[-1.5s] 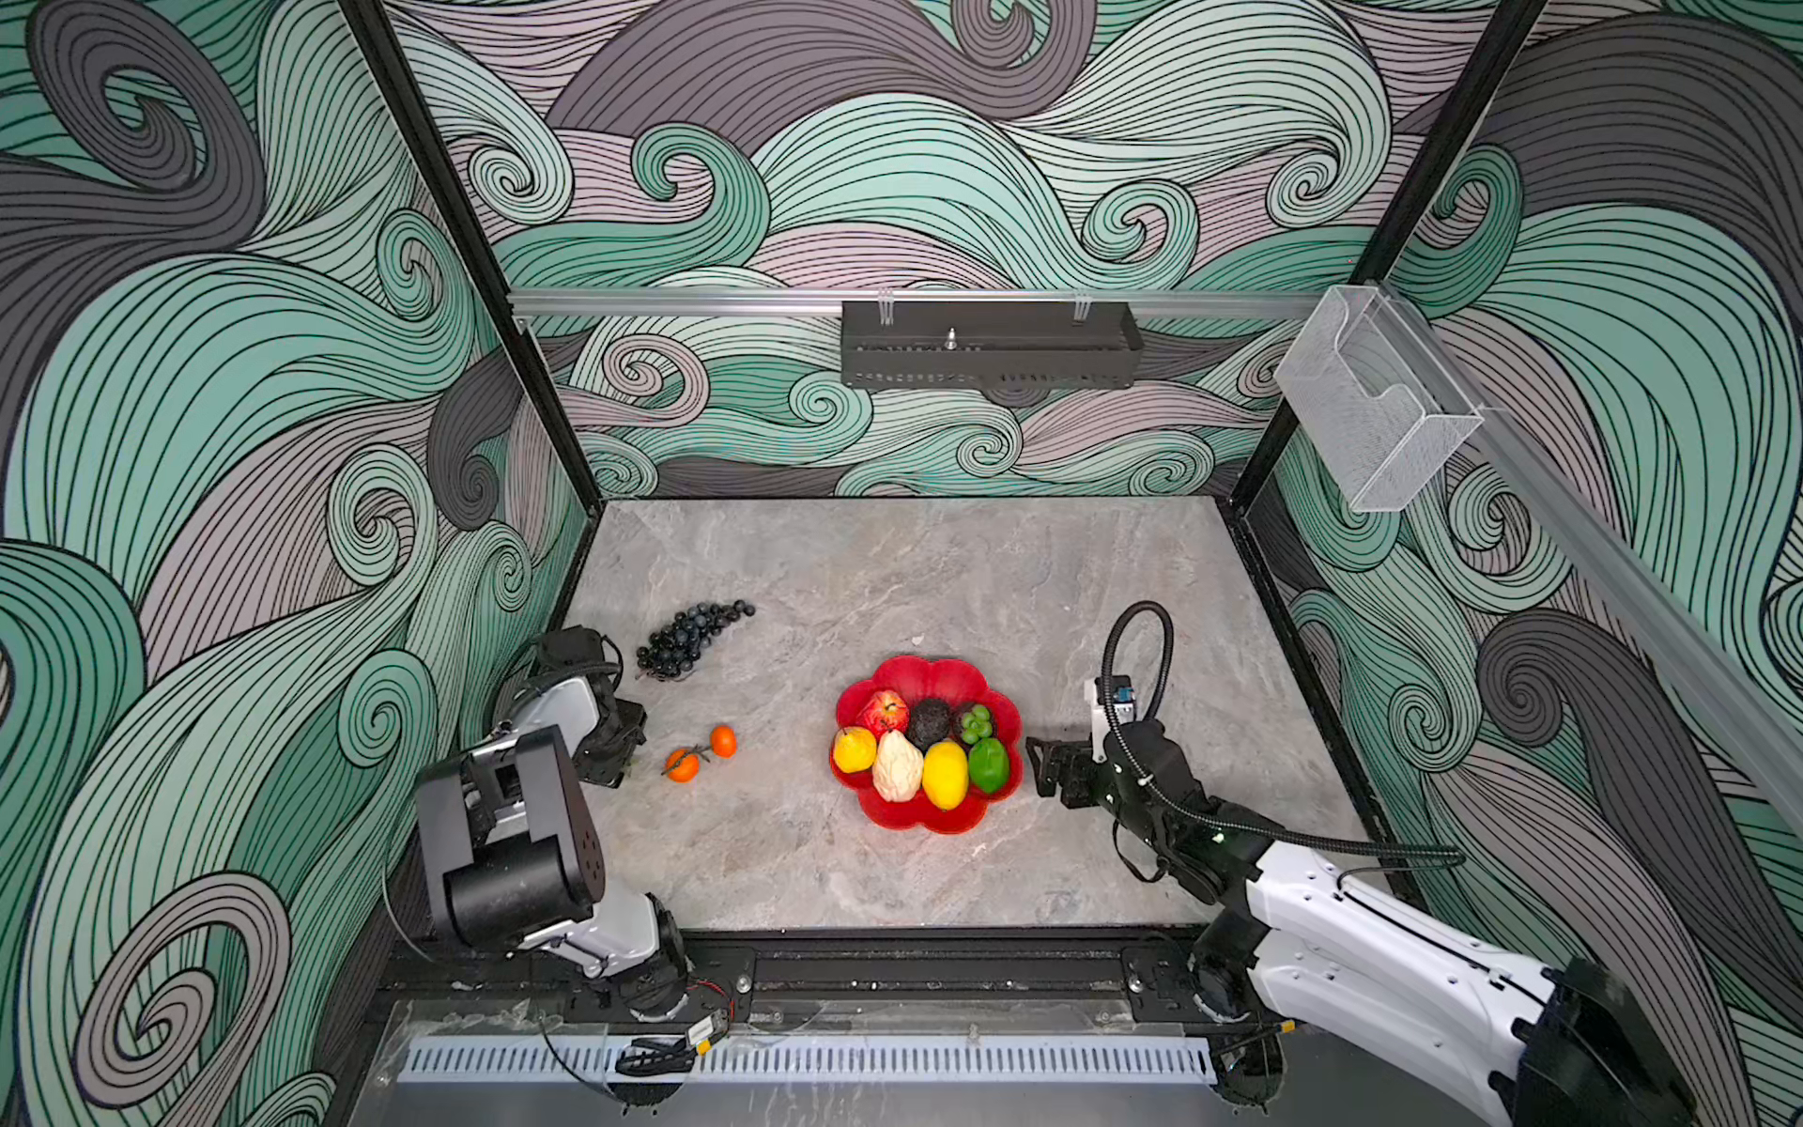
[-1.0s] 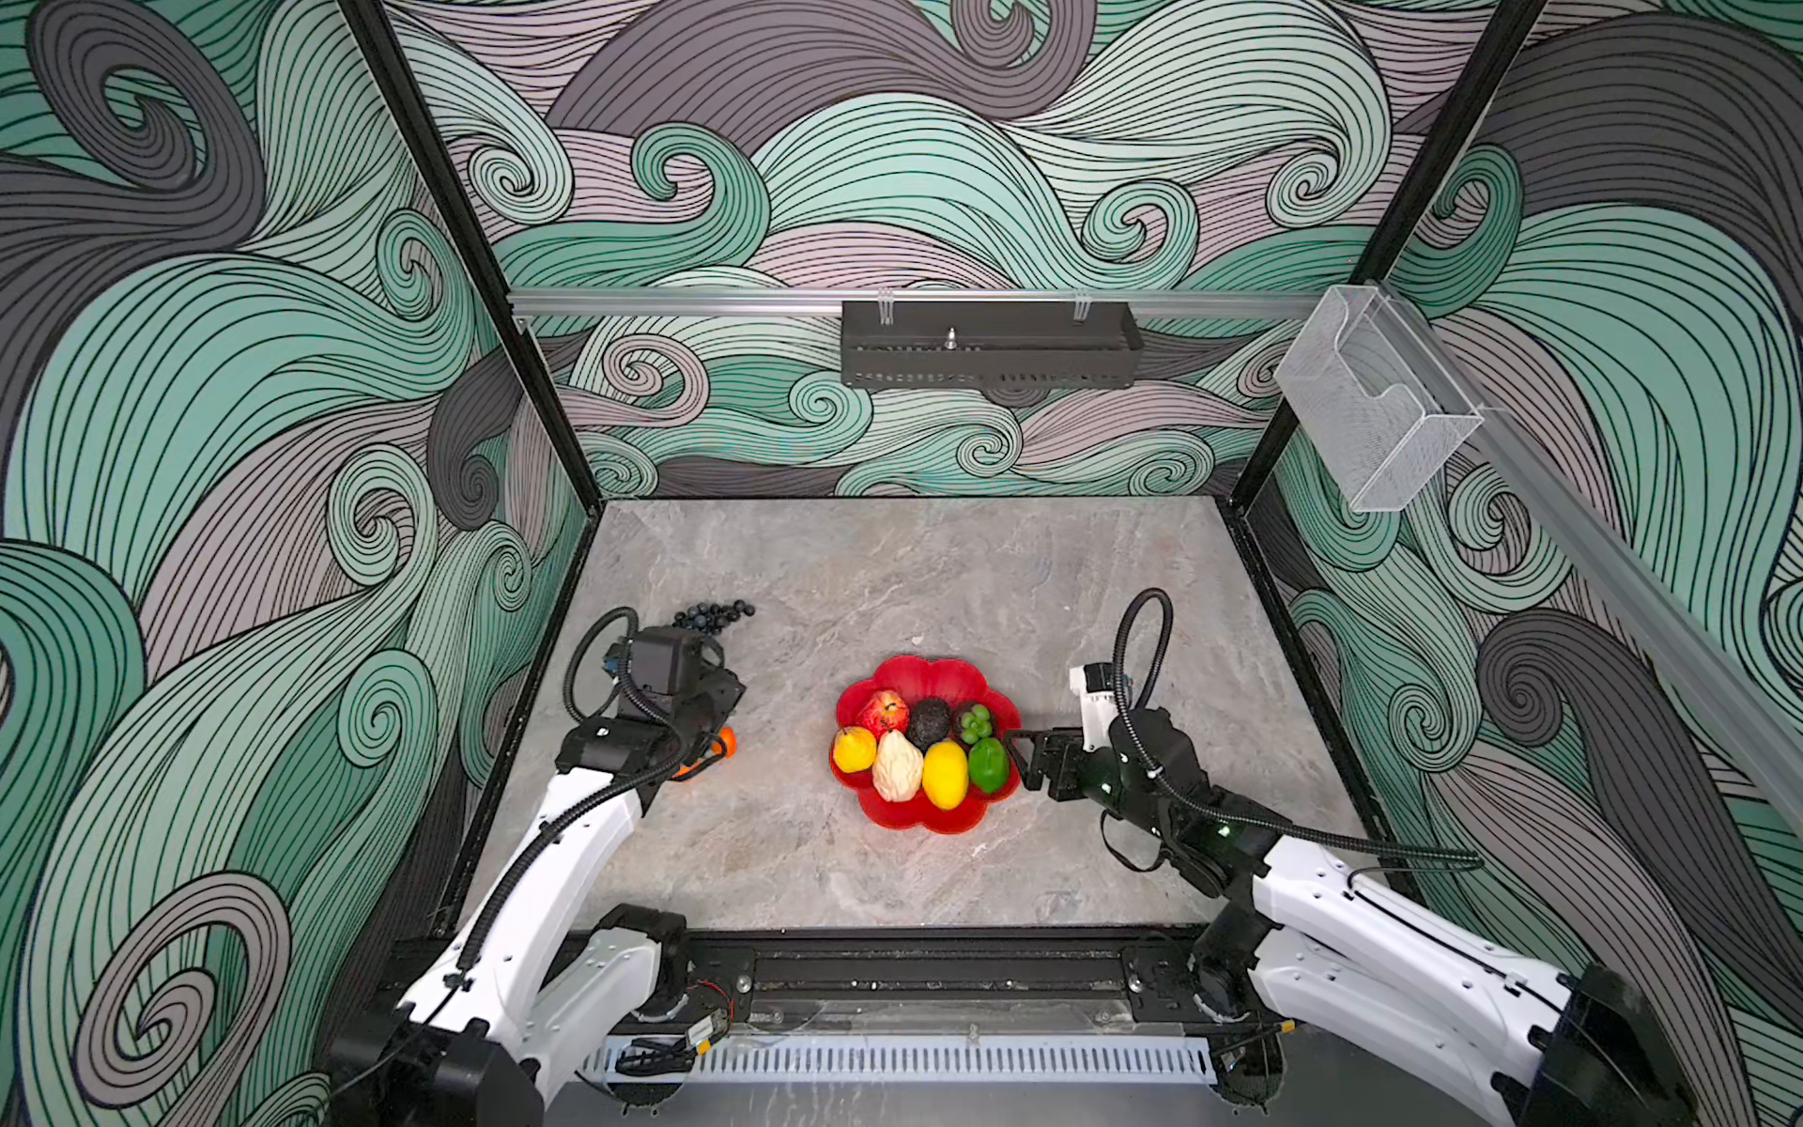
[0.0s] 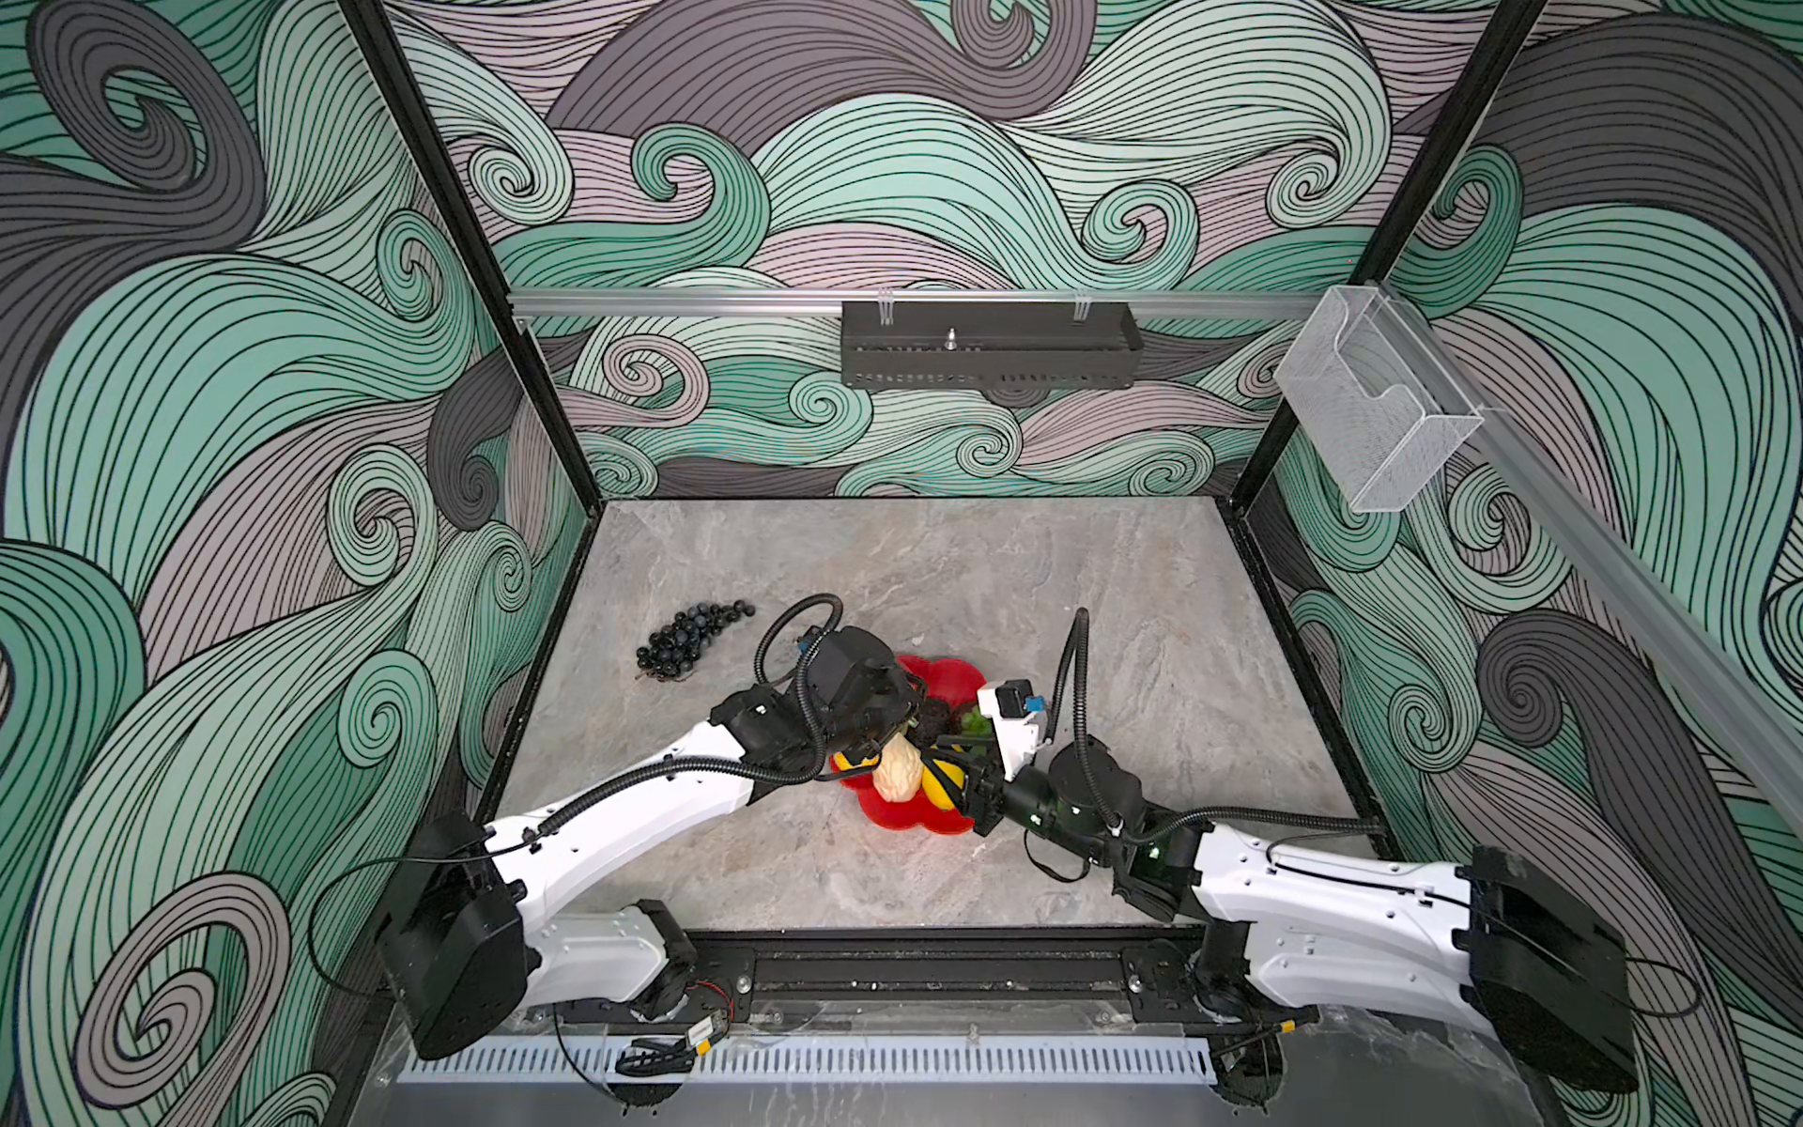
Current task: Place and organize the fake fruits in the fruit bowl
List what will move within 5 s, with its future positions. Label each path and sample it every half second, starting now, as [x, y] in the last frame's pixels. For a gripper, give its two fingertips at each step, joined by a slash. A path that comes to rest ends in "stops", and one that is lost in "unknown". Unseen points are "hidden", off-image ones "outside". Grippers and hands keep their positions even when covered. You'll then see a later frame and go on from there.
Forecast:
red-yellow apple with green top: hidden hidden hidden hidden hidden hidden hidden hidden [947, 730] [943, 765] [939, 797]
robot's left gripper: [897, 716]/[923, 687] [913, 718]/[938, 689] [921, 723]/[944, 692] [927, 728]/[950, 698] [931, 731]/[955, 701] [931, 732]/[955, 702] [930, 733]/[954, 703] [929, 733]/[953, 703] [894, 737]/[950, 696] [707, 699]/[781, 677] [666, 724]/[746, 708]
robot's right gripper: [922, 754]/[937, 742] [911, 755]/[924, 744] [913, 745]/[926, 733] [918, 740]/[925, 734] [929, 734]/[931, 732] [923, 740]/[939, 728] [927, 737]/[935, 731] [934, 735]/[936, 734] [965, 728]/[966, 727] [971, 772]/[973, 770] [955, 797]/[956, 795]

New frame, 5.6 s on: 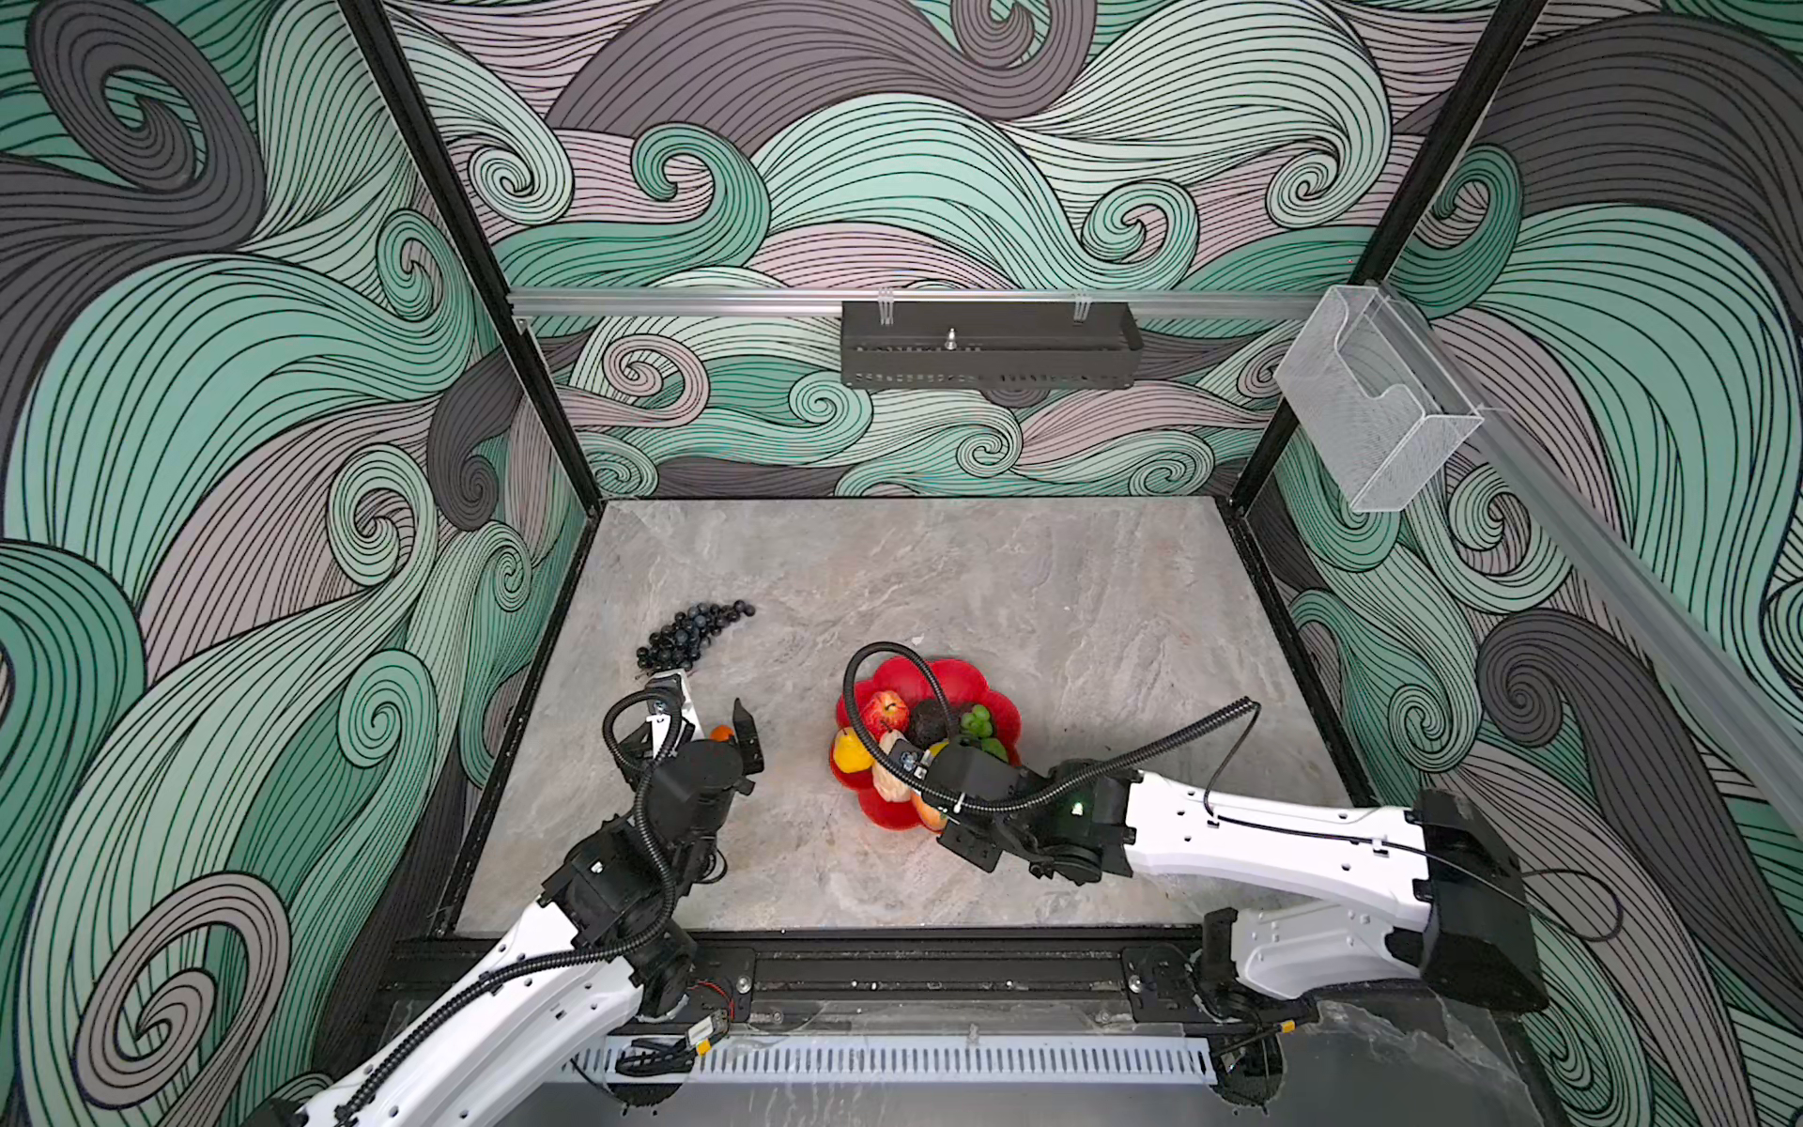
pair of small oranges on a stem: [702, 752] [702, 752] [702, 752] [702, 752] [702, 752] [704, 752] [720, 752] [739, 754] stops
robot's left gripper: [657, 720]/[738, 704] [657, 721]/[738, 704] [656, 721]/[737, 704] [657, 723]/[737, 705] [627, 767]/[694, 729] [645, 784]/[684, 752] [684, 765]/[711, 743] [714, 782]/[743, 758] [713, 803]/[753, 778] [705, 809]/[740, 795] [721, 802]/[748, 795]
robot's right gripper: [948, 798]/[949, 796] [943, 799]/[944, 796] [938, 805]/[949, 781] [959, 782]/[984, 746] [1030, 757]/[1076, 738] [1026, 772]/[1072, 752] stops

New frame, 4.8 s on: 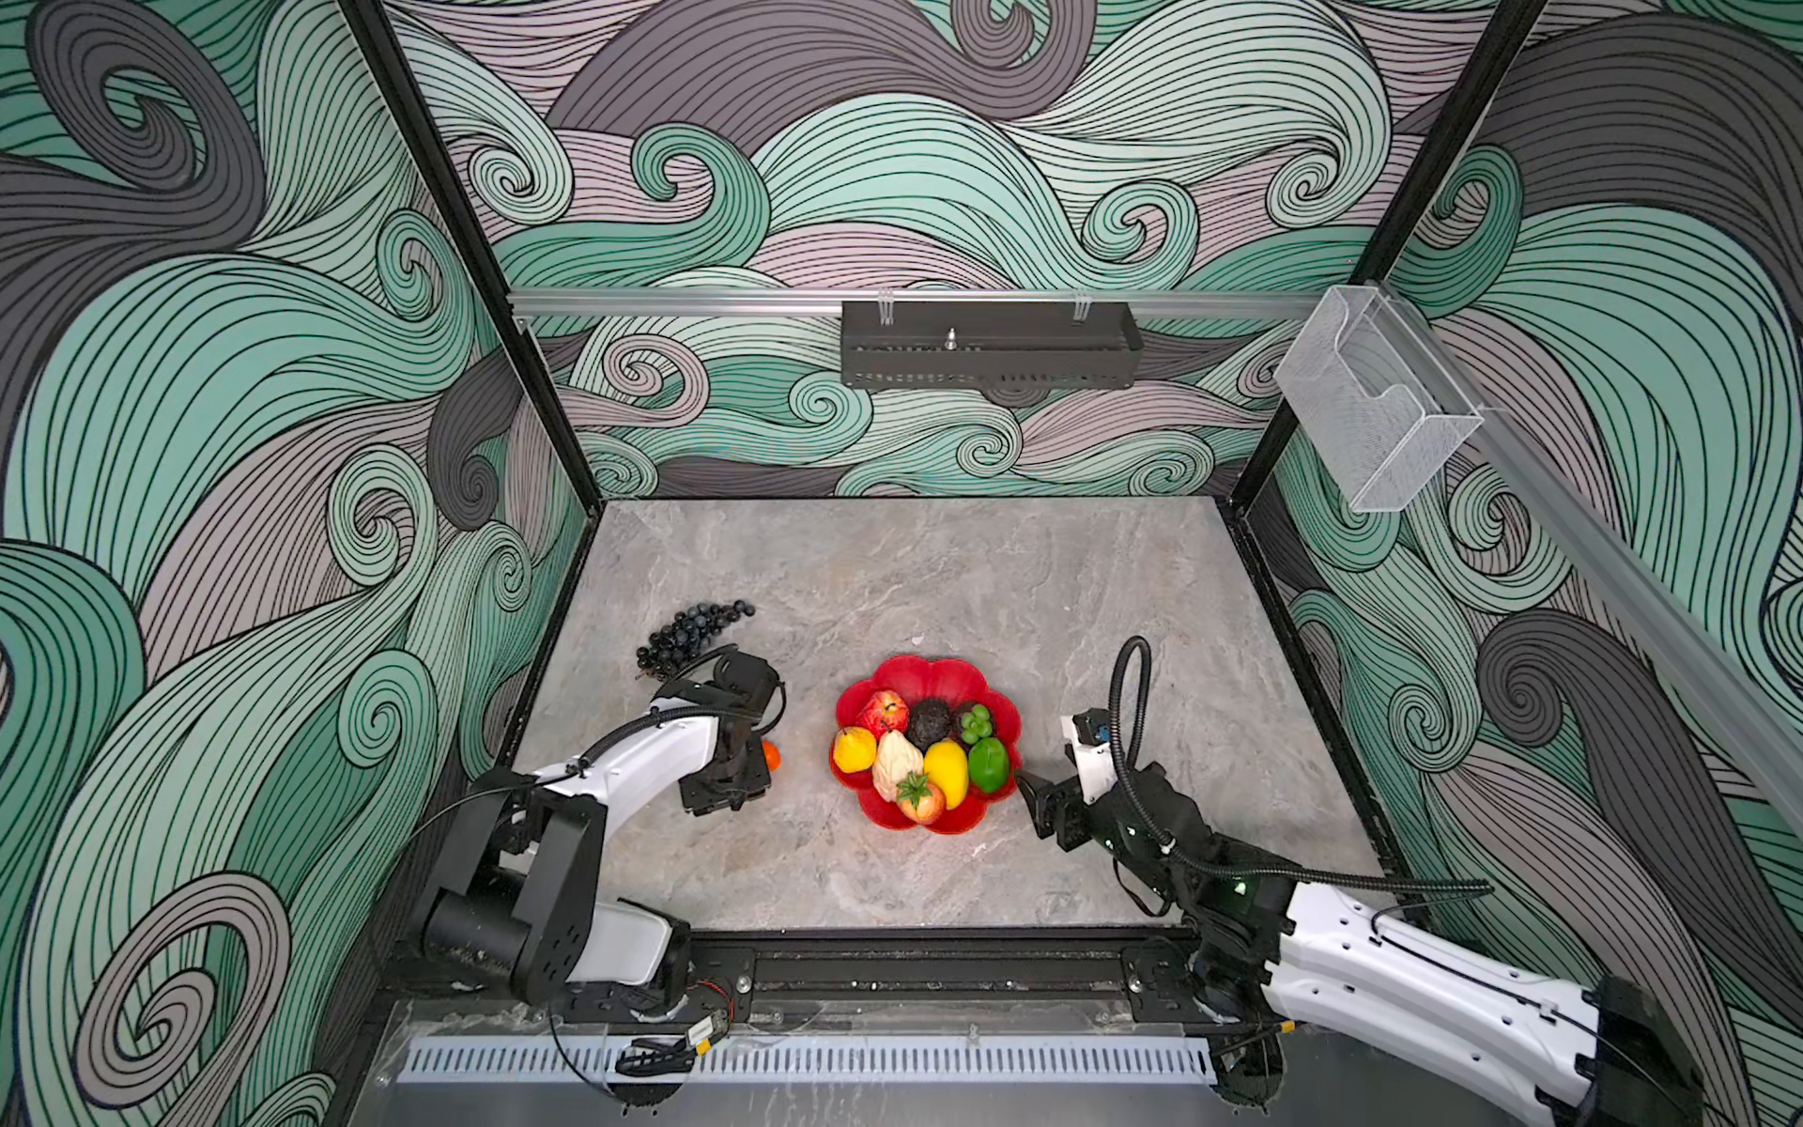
pair of small oranges on a stem: [744, 764] hidden hidden hidden hidden hidden hidden hidden [741, 704] stops
robot's left gripper: [713, 804]/[744, 795] [733, 796]/[744, 794] [729, 783]/[749, 779] [735, 763]/[749, 761] [746, 754]/[748, 753] [752, 734]/[755, 733] [737, 732]/[759, 728] [726, 726]/[741, 721] [733, 715]/[735, 714] [722, 711]/[741, 705] [678, 715]/[731, 692]

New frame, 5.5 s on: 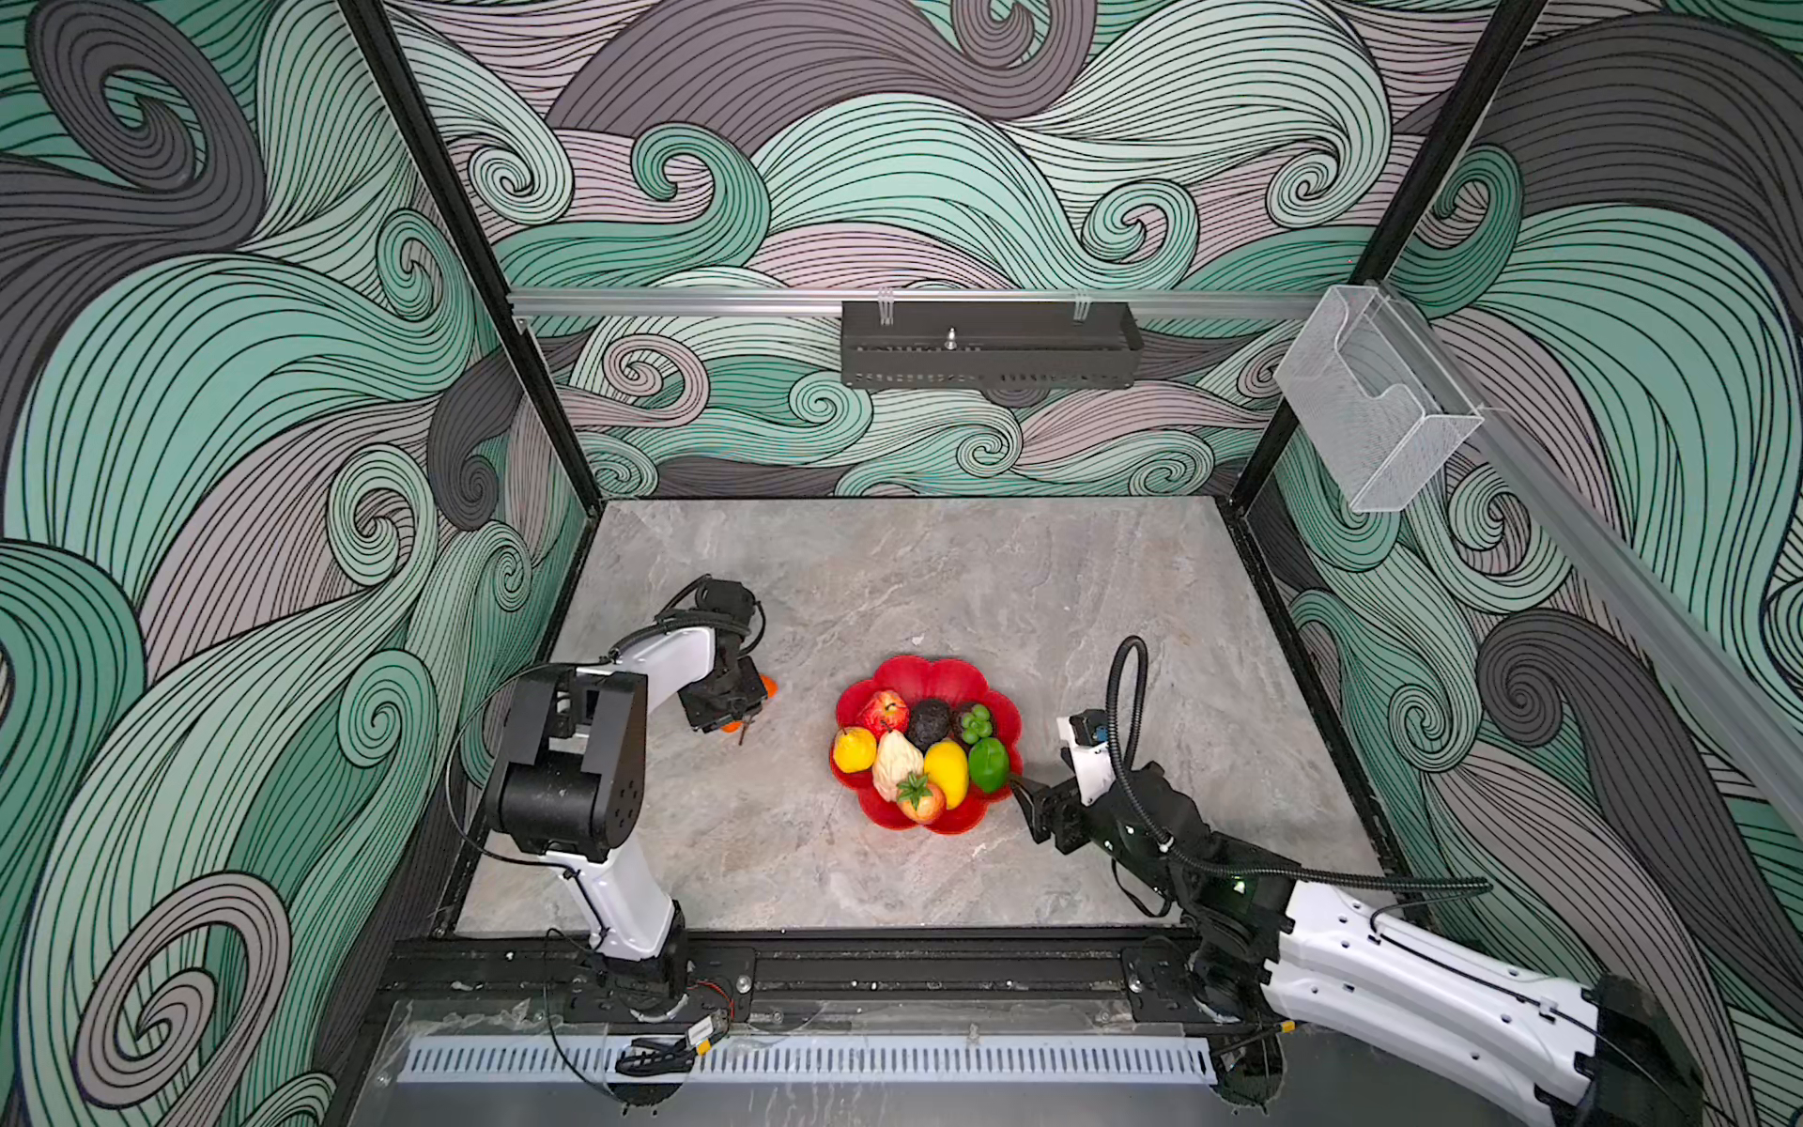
pair of small oranges on a stem: [749, 704] [780, 685] [887, 668] [929, 678] [939, 685] [944, 687] [958, 700] [970, 730] [972, 772] [970, 784] [969, 786]
robot's left gripper: [722, 724]/[745, 713] [775, 696]/[792, 678] [879, 684]/[895, 667] [919, 696]/[936, 681] [927, 703]/[945, 689] [931, 700]/[950, 687] [920, 706]/[963, 683] [798, 667]/[854, 648] [734, 699]/[791, 672] stops
robot's right gripper: [1010, 778]/[1060, 754] [978, 741]/[1027, 722] [924, 719]/[963, 704] [933, 718]/[961, 710] [945, 714]/[956, 711] [955, 714]/[956, 713] [973, 713]/[974, 712] [991, 752]/[993, 750] [993, 788]/[995, 786] [988, 801]/[991, 797] [980, 806]/[995, 787]

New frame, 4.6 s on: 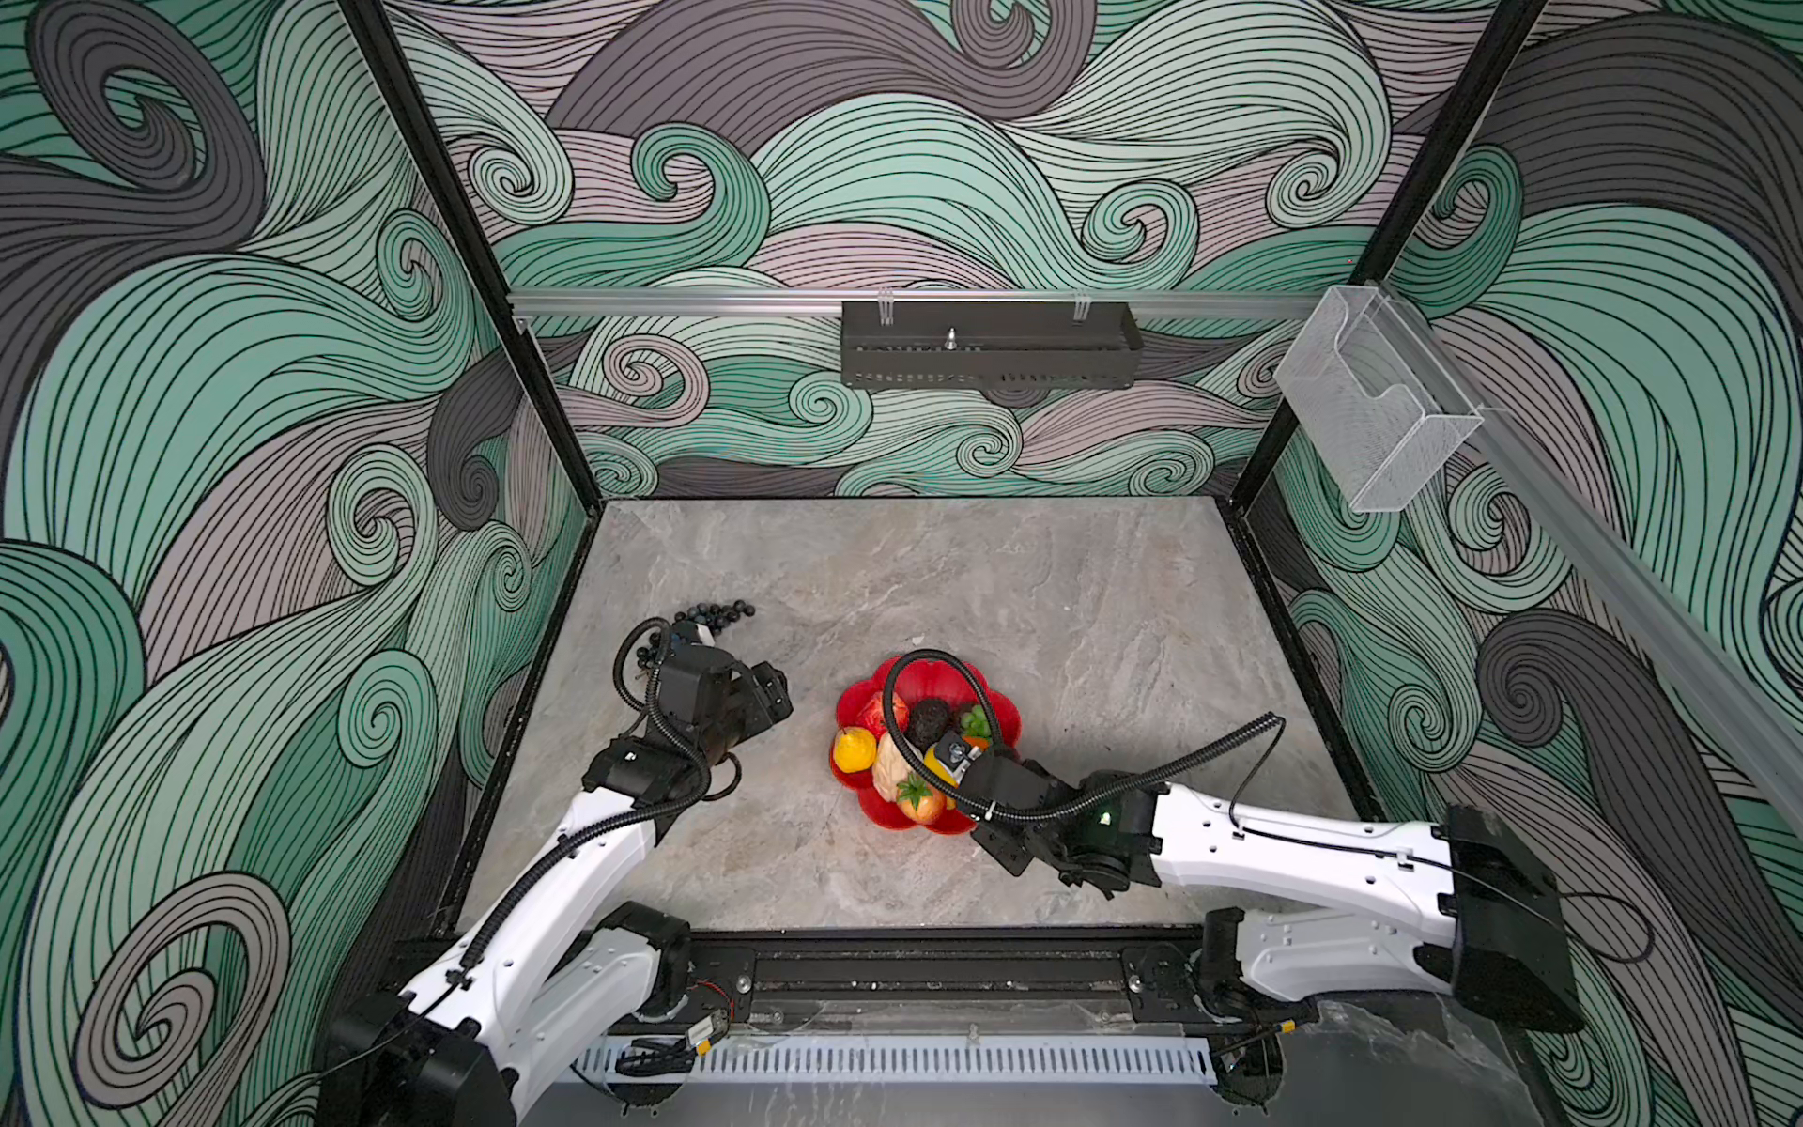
bunch of dark grapes: [690, 637] [690, 637] hidden [690, 637] [690, 637] [690, 637] [690, 637] [690, 637] [666, 648] [718, 620] [797, 578]
robot's left gripper: [726, 706]/[781, 677] [730, 710]/[785, 680] [706, 659]/[762, 627] [625, 692]/[649, 661] [638, 699]/[648, 679] [639, 687]/[647, 669] [648, 673]/[651, 663] [653, 660]/[653, 659] [638, 643]/[639, 641] [704, 588]/[705, 587] [795, 541]/[797, 540]
robot's right gripper: [987, 804]/[991, 798] [979, 804]/[997, 782] [1030, 751]/[1075, 730] [1038, 760]/[1088, 743] [1034, 758]/[1088, 740] stops

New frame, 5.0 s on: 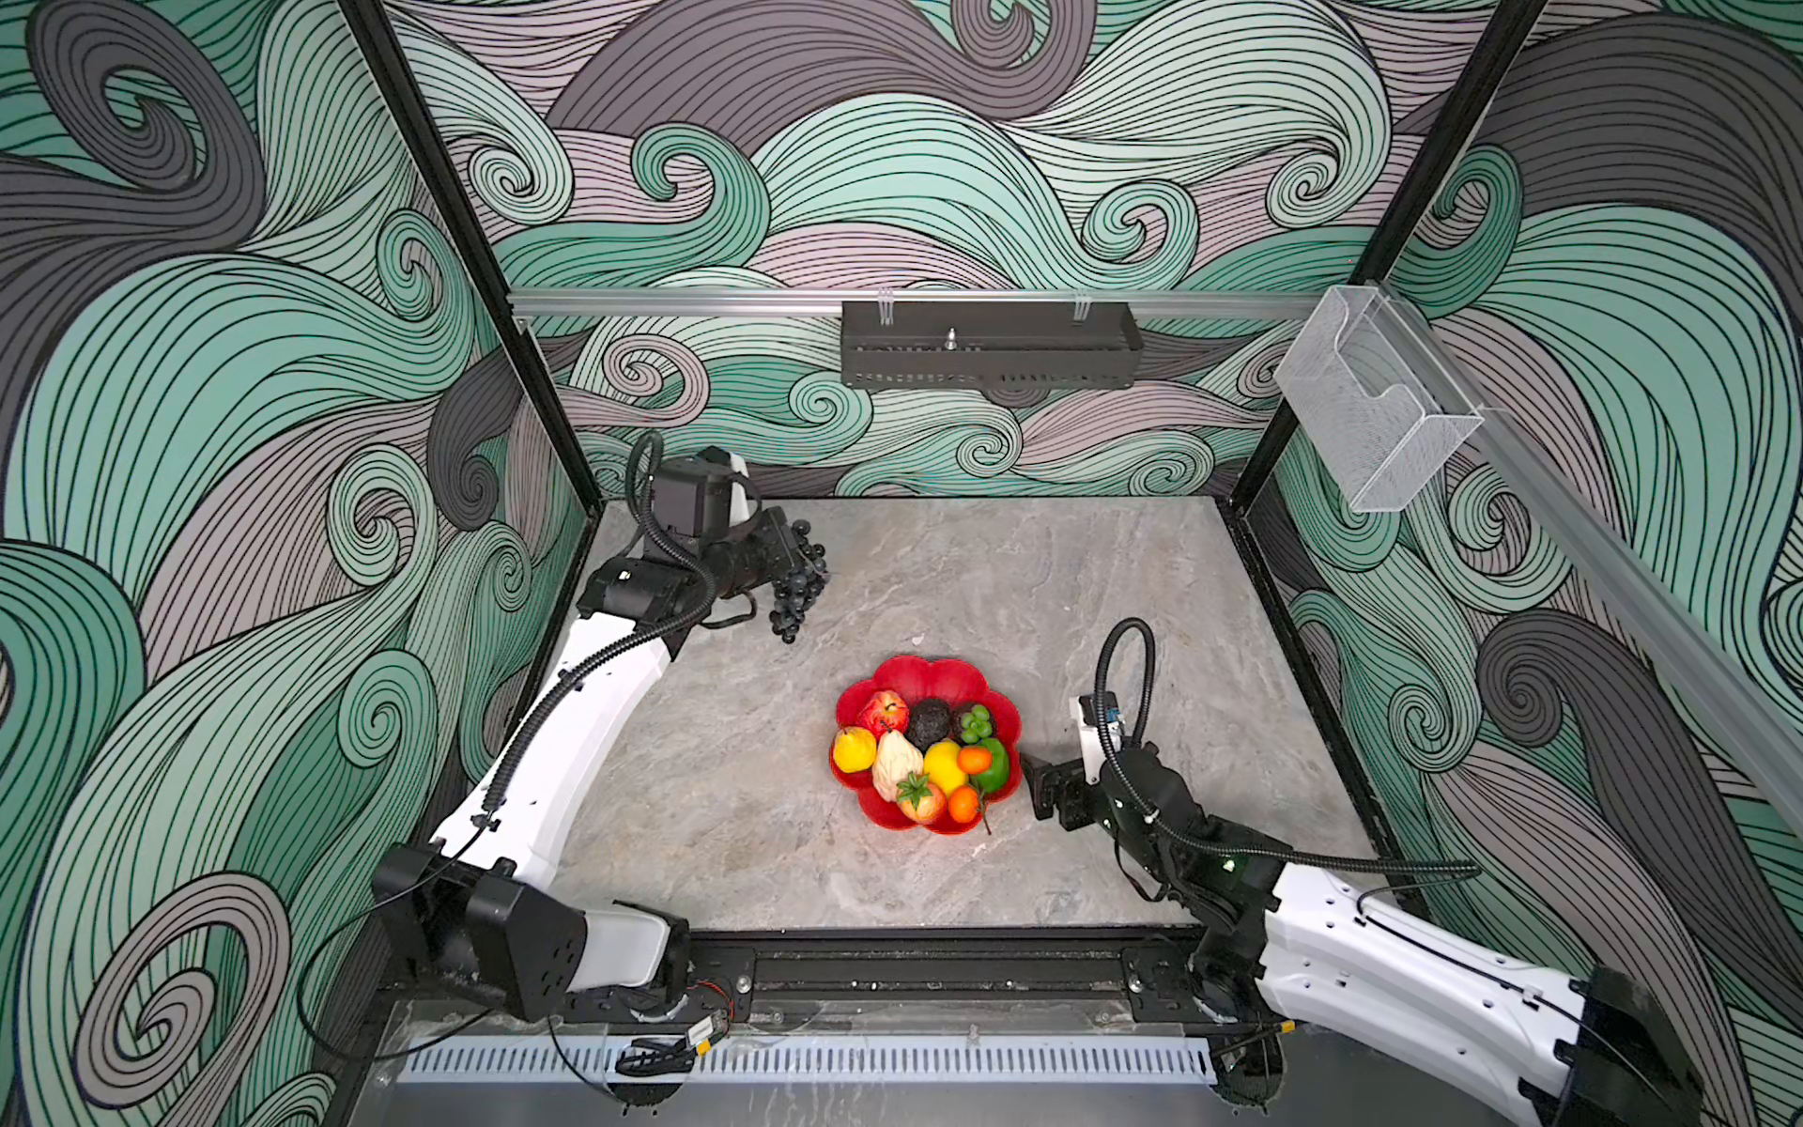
bunch of dark grapes: [797, 578] [907, 611] [918, 625] [920, 640] [922, 654] [924, 668] [935, 676] stops
robot's left gripper: [795, 541]/[797, 540] [900, 581]/[902, 580] [917, 597]/[919, 597] [887, 622]/[889, 622] [904, 633]/[906, 634] [954, 646]/[955, 647] [970, 671]/[981, 676] [919, 634]/[974, 659] [670, 652]/[744, 640] [643, 645]/[710, 635] [635, 655]/[703, 642]
robot's right gripper: [1022, 757]/[1084, 738] [1024, 754]/[1089, 736] [1025, 753]/[1089, 736] [1023, 756]/[1089, 738] [1021, 757]/[1088, 739] [1022, 756]/[1089, 738] [1022, 756]/[1089, 738] [1033, 750]/[1102, 736] [1088, 672]/[1168, 677] [1117, 656]/[1193, 657] [1140, 646]/[1212, 652]

